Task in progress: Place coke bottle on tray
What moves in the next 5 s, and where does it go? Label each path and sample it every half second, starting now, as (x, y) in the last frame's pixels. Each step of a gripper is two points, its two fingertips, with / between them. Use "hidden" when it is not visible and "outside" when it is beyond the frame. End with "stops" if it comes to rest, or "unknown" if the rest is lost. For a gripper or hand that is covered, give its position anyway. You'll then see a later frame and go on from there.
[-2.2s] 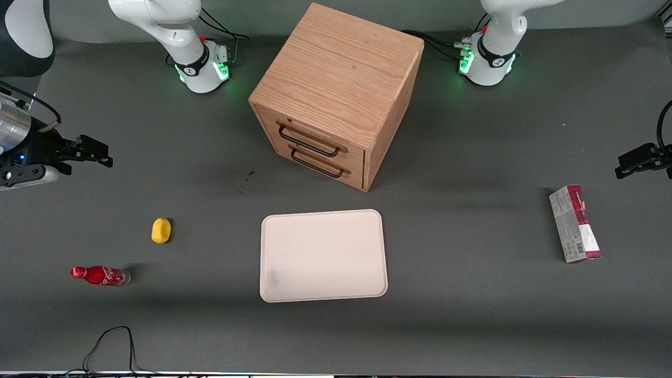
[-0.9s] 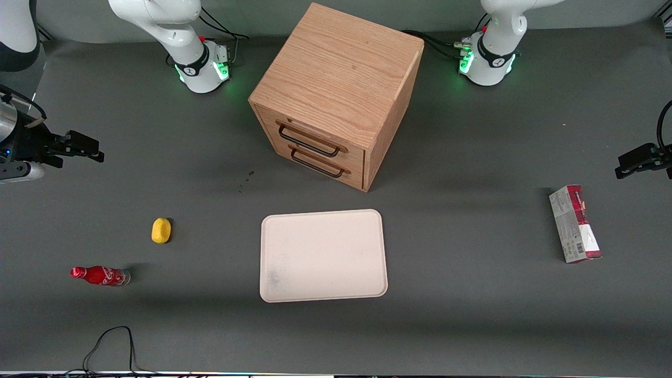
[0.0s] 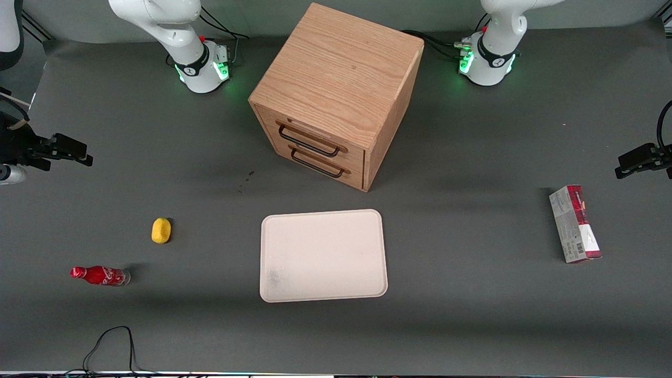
red coke bottle: (102, 275) (102, 275) (102, 275) (102, 275) (102, 275) (102, 275) (102, 275) (102, 275) (102, 275) (101, 274) (87, 253)
gripper: (52, 167)/(91, 163) (42, 169)/(80, 166) (13, 217)/(52, 214) (0, 235)/(39, 234) (24, 247)/(59, 247) (54, 269)/(86, 268) (70, 276)/(101, 275) (69, 275)/(101, 272) (77, 274)/(96, 273) (82, 274)/(93, 273) (65, 254)/(77, 253)

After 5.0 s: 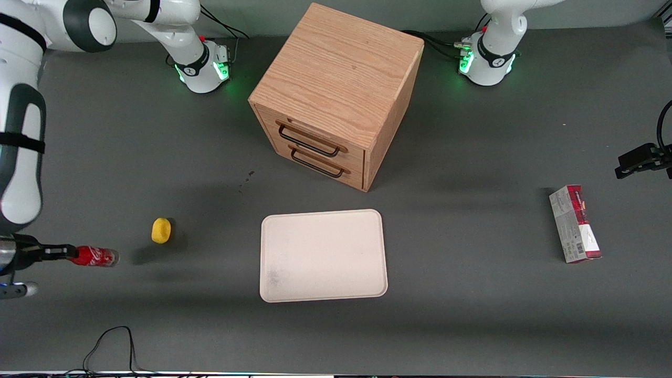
red coke bottle: (88, 255) (69, 218) (68, 167) (106, 192) (166, 220) (235, 253) (267, 271) (271, 274) stops
gripper: (67, 256)/(79, 255) (42, 214)/(55, 212) (40, 157)/(54, 156) (72, 176)/(86, 175) (144, 216)/(156, 217) (226, 247)/(238, 248) (251, 263)/(262, 265) (258, 265)/(268, 266) (258, 266)/(269, 267) (246, 266)/(277, 269) (244, 267)/(276, 271)

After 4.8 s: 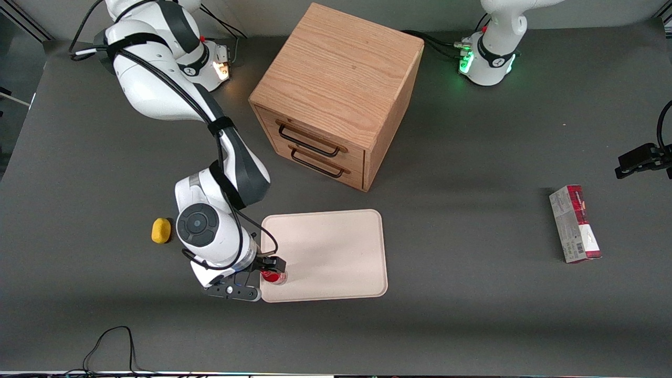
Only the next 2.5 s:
gripper: (246, 266)/(277, 270) (228, 255)/(262, 260) (145, 220)/(183, 221) (77, 170)/(113, 169) (68, 151)/(105, 151) (65, 149)/(102, 149)

